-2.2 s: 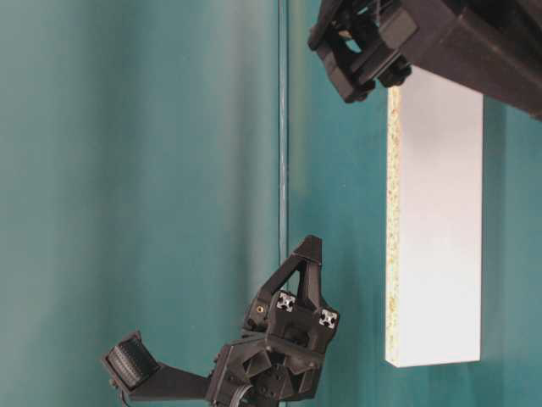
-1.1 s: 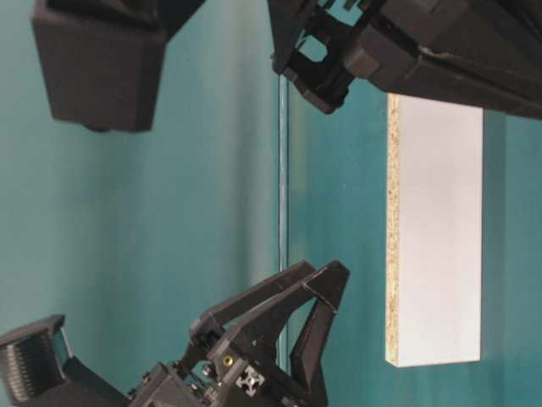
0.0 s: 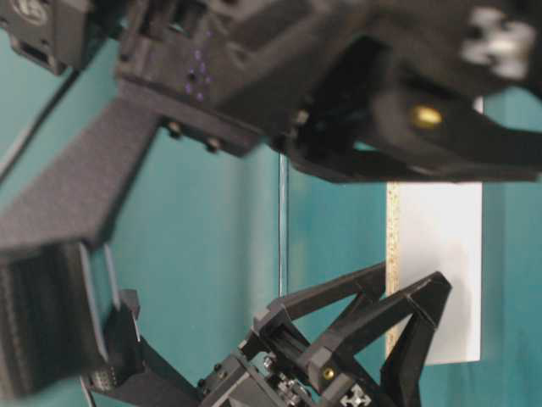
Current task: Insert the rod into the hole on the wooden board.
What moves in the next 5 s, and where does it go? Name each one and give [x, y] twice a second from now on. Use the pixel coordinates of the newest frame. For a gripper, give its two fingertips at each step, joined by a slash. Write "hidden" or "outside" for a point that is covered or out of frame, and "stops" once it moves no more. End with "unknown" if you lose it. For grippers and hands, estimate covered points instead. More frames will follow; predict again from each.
left gripper: [396, 266]/[445, 279] [403, 270]/[452, 282] [410, 273]/[458, 284] [415, 276]/[464, 287] [416, 277]/[465, 289] [417, 278]/[466, 290] [418, 279]/[468, 291] [418, 280]/[470, 292] [419, 281]/[471, 293] stops

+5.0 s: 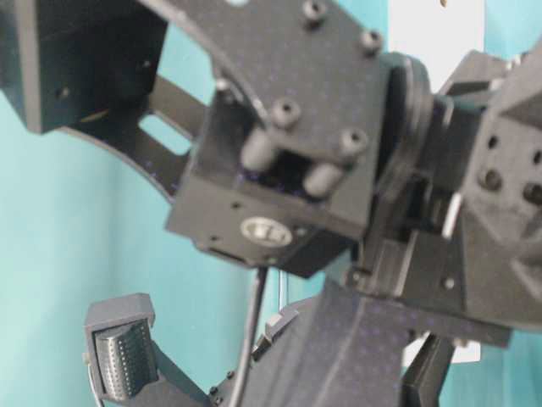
small wooden dowel rod: hidden hidden hidden hidden [461, 297] [362, 217] [304, 167] [250, 137] [219, 115] [218, 82] [240, 52]
left gripper: [421, 282]/[473, 294] [422, 283]/[475, 296] [424, 284]/[476, 297] [425, 286]/[478, 300] [426, 289]/[479, 305] [426, 288]/[479, 303] [422, 282]/[474, 296] [417, 278]/[466, 289] [416, 277]/[463, 287] [416, 277]/[461, 288] [422, 281]/[459, 289]
right gripper: outside outside outside outside [444, 327]/[459, 347] [350, 247]/[356, 260] [291, 197]/[292, 205] [235, 160]/[232, 167] [204, 133]/[199, 139] [202, 95]/[196, 100] [224, 63]/[218, 67]

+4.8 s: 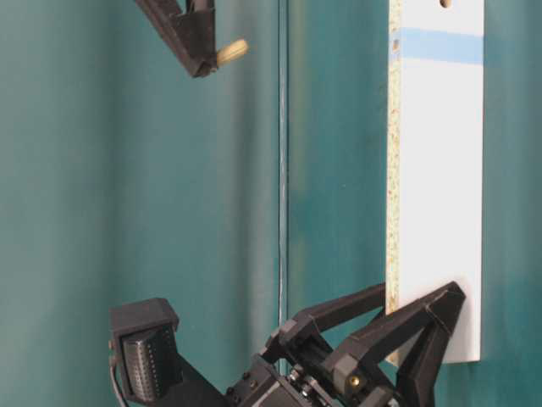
small wooden dowel rod: [229, 53] [257, 49] [286, 45] [319, 37] [347, 53] [371, 61] [379, 59] [384, 55] [388, 52] [391, 49] hidden
left gripper: [418, 279]/[460, 288] [427, 283]/[458, 291] [435, 288]/[456, 293] [439, 290]/[455, 294] stops
right gripper: [213, 64]/[207, 69] [241, 60]/[236, 65] [270, 56]/[265, 60] [303, 48]/[298, 52] [333, 64]/[328, 68] [357, 72]/[352, 76] [366, 71]/[361, 76] [371, 66]/[366, 70] [378, 59]/[373, 63] [385, 52]/[380, 56] [391, 47]/[386, 52]

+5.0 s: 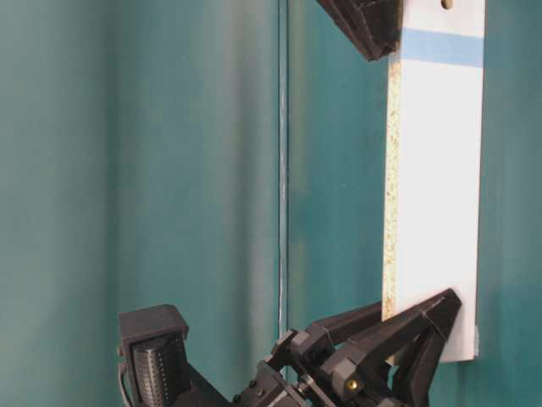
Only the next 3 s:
left gripper: [440, 292]/[456, 296] [440, 292]/[457, 296] [440, 292]/[457, 296] [440, 292]/[458, 296] [430, 294]/[464, 300] [412, 291]/[466, 303] [381, 295]/[432, 313]
right gripper: [391, 47]/[386, 52] [393, 49]/[387, 55] [385, 48]/[379, 53] [361, 42]/[354, 47] [329, 39]/[322, 44] [312, 38]/[305, 44] [305, 20]/[298, 26]

